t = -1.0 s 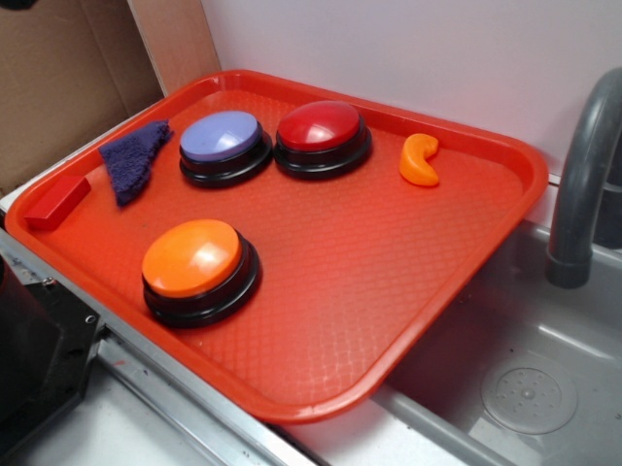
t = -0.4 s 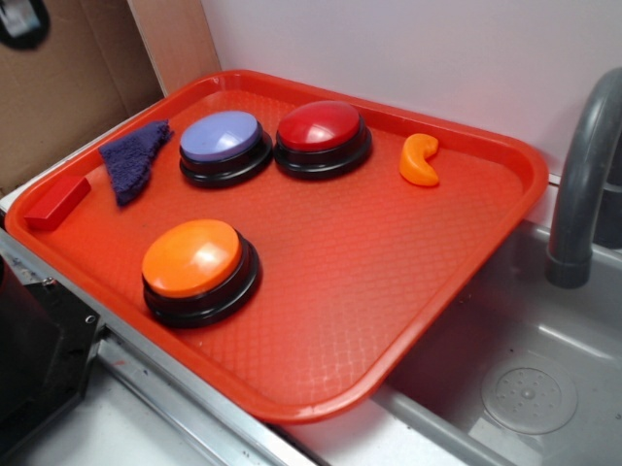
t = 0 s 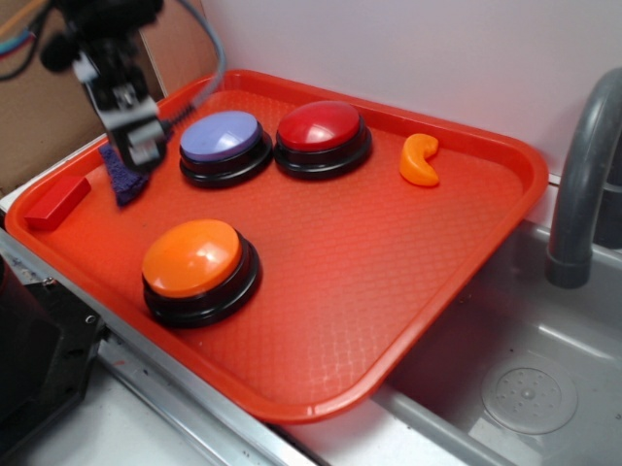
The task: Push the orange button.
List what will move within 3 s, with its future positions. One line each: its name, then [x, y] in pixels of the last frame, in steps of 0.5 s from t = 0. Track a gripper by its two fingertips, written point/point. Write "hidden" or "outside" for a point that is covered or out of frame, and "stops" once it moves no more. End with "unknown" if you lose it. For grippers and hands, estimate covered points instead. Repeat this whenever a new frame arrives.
robot's right gripper: [122, 124]/[150, 160] [189, 209]/[205, 265] [224, 234]/[238, 290] [202, 227]/[214, 283] [191, 195]/[206, 249] [175, 184]/[191, 238] [159, 162]/[179, 212]

